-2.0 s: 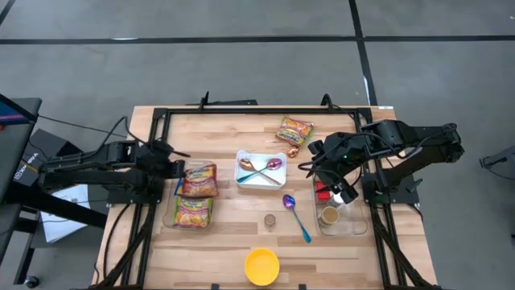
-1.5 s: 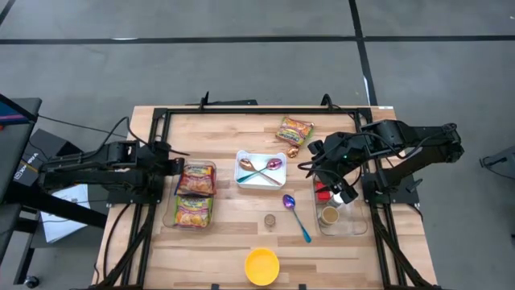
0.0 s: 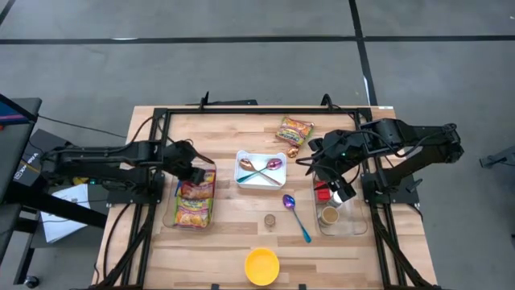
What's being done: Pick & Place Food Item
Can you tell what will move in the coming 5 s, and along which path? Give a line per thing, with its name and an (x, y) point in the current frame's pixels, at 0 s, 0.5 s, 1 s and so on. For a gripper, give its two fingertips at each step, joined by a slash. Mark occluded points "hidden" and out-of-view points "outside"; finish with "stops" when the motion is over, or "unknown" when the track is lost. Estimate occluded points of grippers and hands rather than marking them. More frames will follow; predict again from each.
robot's left gripper: (202, 180)/(204, 181) (197, 175)/(197, 175) (194, 181)/(194, 181) (195, 177)/(195, 177) (211, 147)/(211, 148) (228, 118)/(229, 124) (220, 115)/(222, 123) (214, 113)/(216, 120) stops
robot's right gripper: (314, 189)/(306, 175) (314, 189)/(306, 175) (314, 189)/(306, 175) (314, 189)/(306, 175) (314, 181)/(308, 168) (313, 161)/(311, 148) (302, 140)/(303, 128) (289, 134)/(290, 125) (293, 131)/(296, 123) (290, 130)/(291, 124) (294, 135)/(295, 131)

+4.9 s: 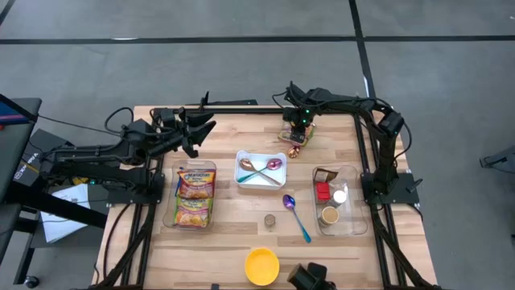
green and pink ramen packet: (296, 132) (296, 132) (295, 133) (278, 152) (247, 183) (221, 202) (204, 210) (190, 210) stops
robot's left gripper: (214, 114)/(216, 121) (214, 115)/(216, 122) (213, 113)/(215, 120) (190, 92)/(197, 94) (179, 87)/(187, 87) (166, 98)/(177, 99) (174, 104)/(183, 105) (176, 105)/(185, 105) stops
robot's right gripper: (293, 134)/(295, 130) (293, 133)/(294, 133) (294, 124)/(294, 124) (287, 154)/(287, 154) (244, 179)/(244, 179) (222, 198)/(222, 198) (202, 203)/(202, 203) (190, 204)/(190, 204) (191, 204)/(191, 204) (191, 205)/(191, 205) (189, 208)/(188, 202)

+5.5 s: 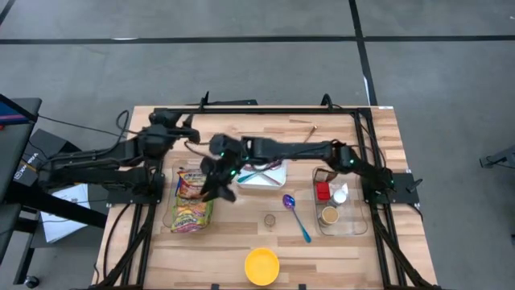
robot's left gripper: (185, 109)/(194, 112) (205, 137)/(209, 145) (194, 197)/(194, 205) (185, 205)/(188, 216) (183, 208)/(184, 216) (184, 211)/(184, 211) (186, 207)/(186, 207) (185, 213)/(185, 215) (189, 203)/(190, 208) (191, 209)/(192, 210) (194, 210)/(194, 211)
robot's right gripper: (202, 201)/(199, 194) (261, 188)/(255, 182) (313, 161)/(308, 153) (326, 157)/(321, 149) (327, 161)/(321, 153) stops

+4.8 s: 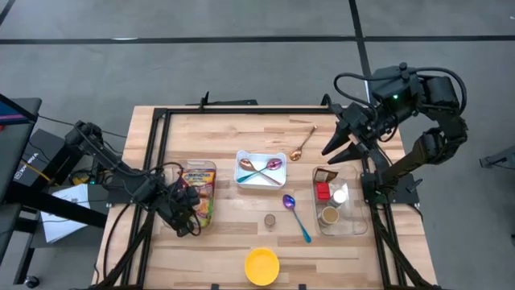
robot's left gripper: (194, 212)/(194, 213) (196, 204)/(197, 206) (190, 124)/(193, 132) (193, 114)/(199, 127) (231, 114)/(240, 131) (267, 102)/(275, 122) (229, 85)/(240, 103) (193, 79)/(205, 97) (178, 81)/(189, 100) (159, 76)/(171, 93) (167, 78)/(179, 96)
robot's right gripper: (328, 163)/(323, 155) (329, 163)/(323, 155) (356, 138)/(352, 130) (372, 122)/(370, 114) (372, 122)/(370, 114) (379, 123)/(376, 115) (324, 155)/(321, 139) (281, 183)/(277, 167) (268, 213)/(264, 199) (266, 226)/(263, 212) (271, 219)/(269, 208)

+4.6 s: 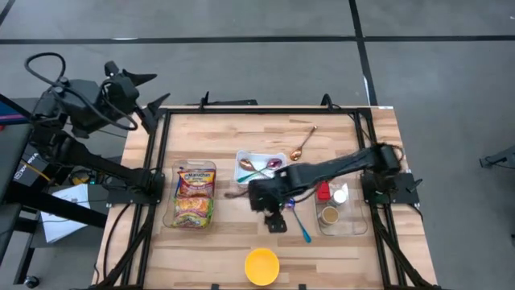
small glass spice jar: (270, 222) (270, 222) hidden hidden hidden (270, 222) (271, 221) (288, 208) (328, 190) (351, 196) (351, 215)
robot's left gripper: (159, 76)/(171, 94) (168, 79)/(180, 97) (169, 79)/(181, 97) (171, 81)/(182, 99) (171, 81)/(182, 99) (169, 82)/(180, 99) (168, 81)/(179, 99) (168, 81)/(179, 99) (169, 81)/(180, 99) (169, 82)/(181, 99) (174, 83)/(185, 100)
robot's right gripper: (264, 224)/(261, 210) (272, 219)/(270, 208) (272, 229)/(267, 218) (268, 229)/(264, 216) (268, 229)/(262, 214) (267, 229)/(262, 215) (268, 226)/(265, 217) (279, 210)/(276, 201) (332, 186)/(332, 177) (353, 204)/(354, 195) (349, 219)/(351, 210)

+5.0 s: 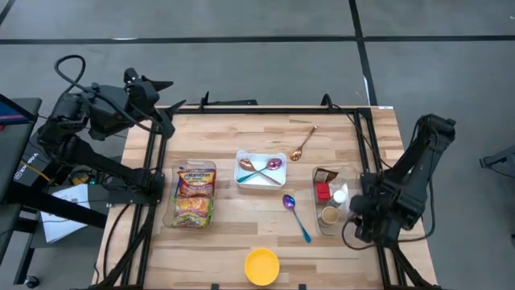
small glass spice jar: (351, 215) (345, 219) (342, 221) stops
robot's left gripper: (174, 83)/(185, 100) (176, 84)/(188, 100) (176, 84)/(188, 100) (176, 84)/(188, 100) (176, 84)/(188, 100) (183, 84)/(195, 101) (185, 85)/(197, 102) (185, 85)/(197, 102) (185, 85)/(197, 102) (186, 86)/(197, 103) (184, 89)/(195, 106)
robot's right gripper: (349, 219)/(351, 210) (345, 220)/(348, 212) (343, 222)/(346, 210) (344, 223)/(346, 212) (344, 181)/(348, 171) (367, 121)/(371, 113) (368, 120)/(371, 113) (374, 107)/(380, 96) (379, 87)/(387, 72) (321, 110)/(322, 96) (296, 130)/(294, 122)

